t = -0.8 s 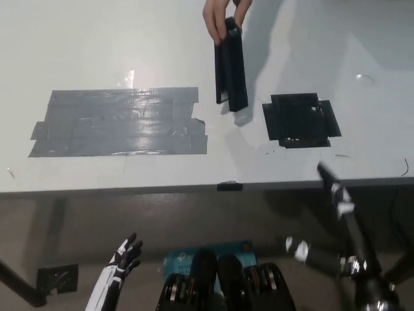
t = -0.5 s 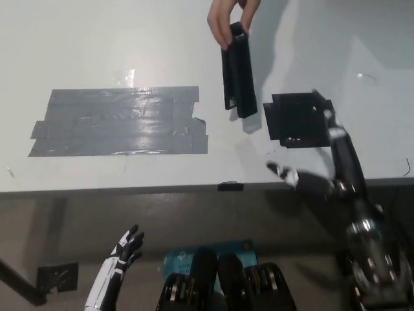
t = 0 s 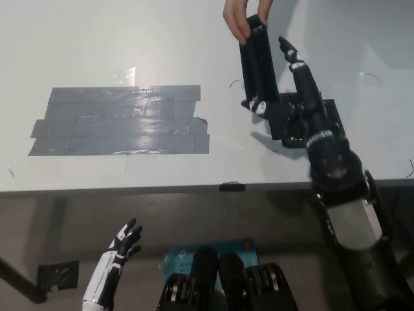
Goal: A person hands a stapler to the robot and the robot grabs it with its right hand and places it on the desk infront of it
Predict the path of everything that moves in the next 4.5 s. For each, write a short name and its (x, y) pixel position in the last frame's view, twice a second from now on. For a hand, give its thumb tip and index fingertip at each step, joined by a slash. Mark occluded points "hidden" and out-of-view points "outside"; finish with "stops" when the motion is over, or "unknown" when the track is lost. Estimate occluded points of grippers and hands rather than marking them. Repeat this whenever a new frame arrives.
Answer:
black stapler: (260, 65) (262, 66) (267, 80) (234, 85) (235, 120) (237, 133) (238, 141) stops
left robot hand: (140, 247)/(135, 219) (141, 247)/(136, 219) (146, 249)/(139, 220) (151, 252)/(142, 219) (155, 255)/(148, 221) (153, 256)/(150, 224) (149, 256)/(147, 225) (148, 260)/(147, 230) (147, 262)/(146, 232) (140, 255)/(136, 225)
right robot hand: (243, 103)/(280, 38) (243, 85)/(269, 46) (252, 88)/(270, 59) (221, 96)/(230, 58) (225, 131)/(231, 97) (228, 148)/(228, 104) (229, 162)/(231, 104) (248, 118)/(276, 52) (273, 103)/(322, 28) (300, 225)/(331, 141)
human hand: (263, 25)/(248, 37) (258, 34)/(245, 48) (261, 40)/(234, 62) outside outside outside outside outside outside outside

